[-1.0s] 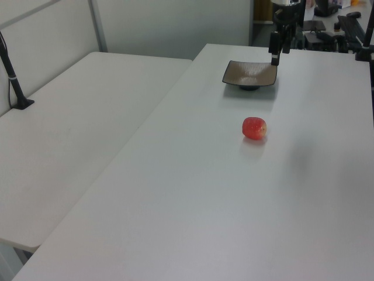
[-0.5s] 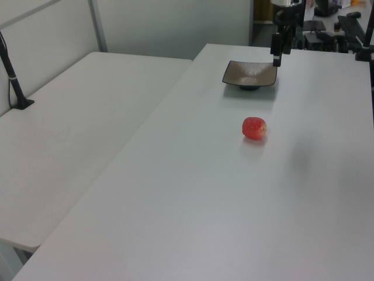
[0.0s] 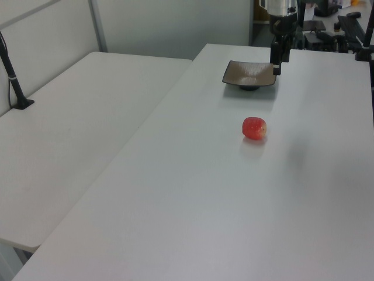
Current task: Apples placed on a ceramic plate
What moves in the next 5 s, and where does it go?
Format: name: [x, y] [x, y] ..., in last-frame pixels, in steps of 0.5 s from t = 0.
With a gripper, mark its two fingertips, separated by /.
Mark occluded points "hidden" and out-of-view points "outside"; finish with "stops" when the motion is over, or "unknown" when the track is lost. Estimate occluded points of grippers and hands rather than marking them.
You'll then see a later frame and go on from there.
red apple: [254, 128] [254, 128] [254, 128] [254, 128] [254, 128] [252, 126] [247, 99] [245, 72] [247, 67] [258, 65] [248, 75]
gripper: [285, 63]/[277, 75] [273, 79]/[272, 92] [260, 98]/[262, 113] [257, 108]/[258, 123] [257, 114]/[258, 129] [254, 119]/[255, 131] [248, 93]/[246, 104] [250, 64]/[244, 74] [251, 62]/[244, 72] [252, 59]/[243, 71] [257, 59]/[248, 72]

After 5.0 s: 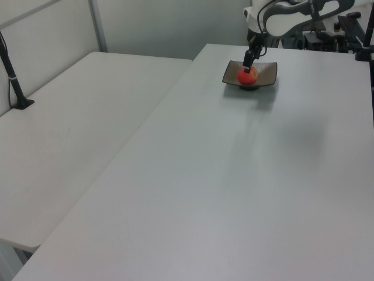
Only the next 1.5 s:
red apple: [248, 76] [255, 71] [255, 72] [248, 71]
gripper: [256, 59]/[248, 72] [265, 57]/[255, 67] [266, 55]/[252, 64] [272, 55]/[259, 65]

